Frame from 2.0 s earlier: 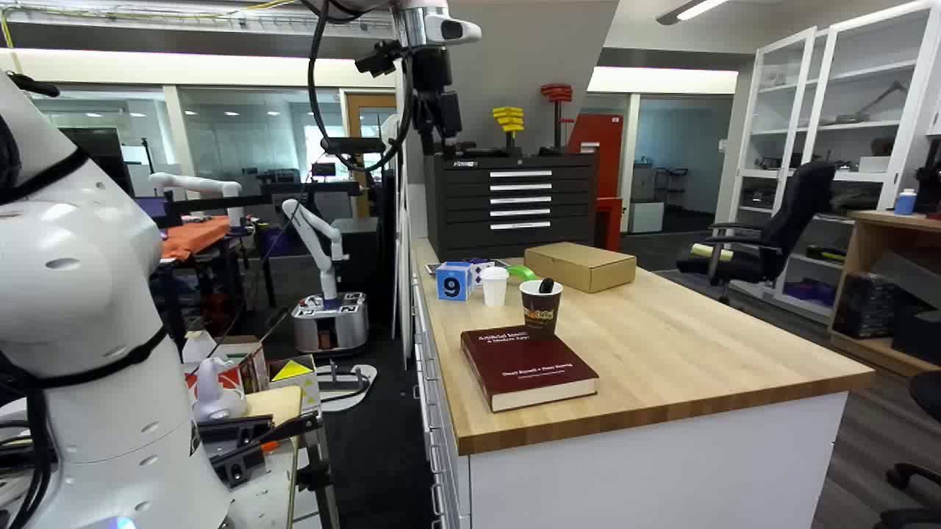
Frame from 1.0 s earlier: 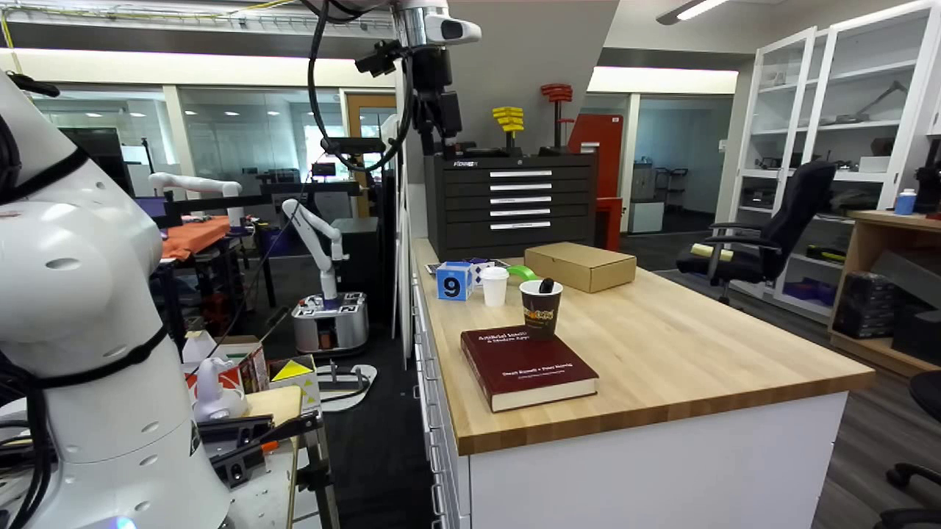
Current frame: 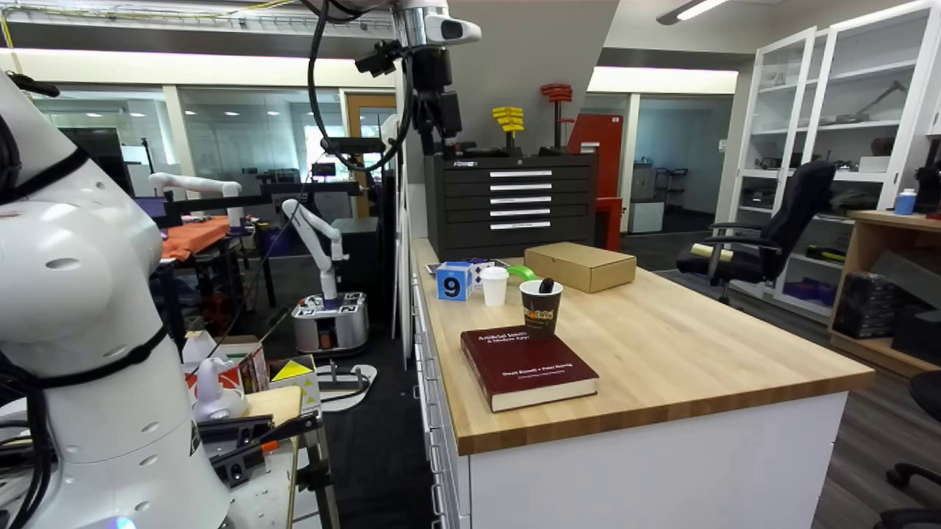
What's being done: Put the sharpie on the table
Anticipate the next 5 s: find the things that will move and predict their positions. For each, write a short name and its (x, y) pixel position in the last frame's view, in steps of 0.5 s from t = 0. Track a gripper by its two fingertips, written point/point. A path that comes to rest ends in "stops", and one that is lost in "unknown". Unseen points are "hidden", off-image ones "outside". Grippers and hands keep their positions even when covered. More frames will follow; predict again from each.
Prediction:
gripper: (451, 159)/(432, 154) (475, 174)/(453, 170) (517, 201)/(492, 198) (545, 214)/(518, 209) (549, 214)/(523, 209) (543, 239)/(518, 229) (547, 258)/(523, 247) (560, 282)/(535, 268) (572, 290)/(546, 276) (570, 290)/(550, 279) (562, 291)/(537, 276)

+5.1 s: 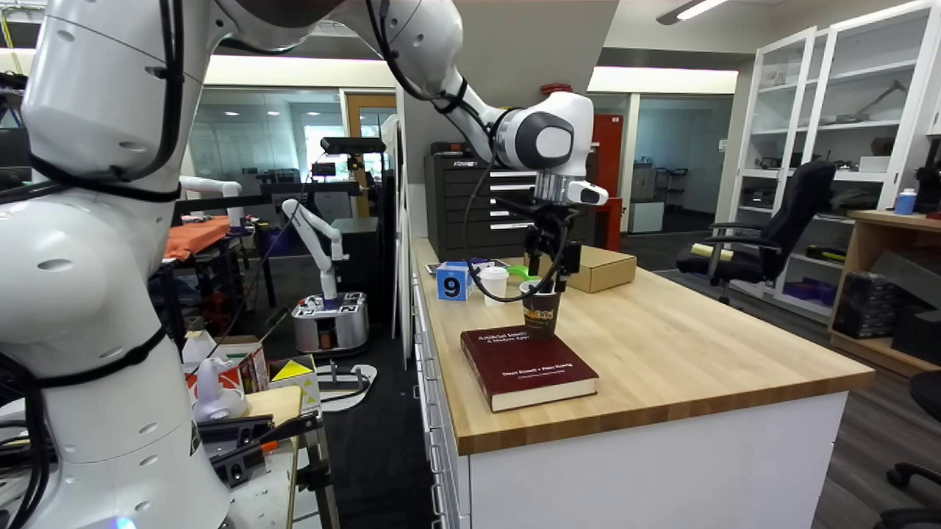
black and gray sharpie: (541, 304) (541, 304) (547, 302) (547, 295) (539, 279) (541, 261) (540, 275) (538, 297) (546, 324) (551, 335) (532, 336)
gripper: (560, 291)/(535, 277) (552, 294)/(535, 283) (545, 290)/(538, 285) (537, 282)/(530, 278) (530, 263)/(523, 260) (530, 244)/(524, 242) (530, 246)/(525, 244) (527, 276)/(522, 274) (534, 306)/(528, 304) (536, 316)/(531, 313) (507, 332)/(502, 329)

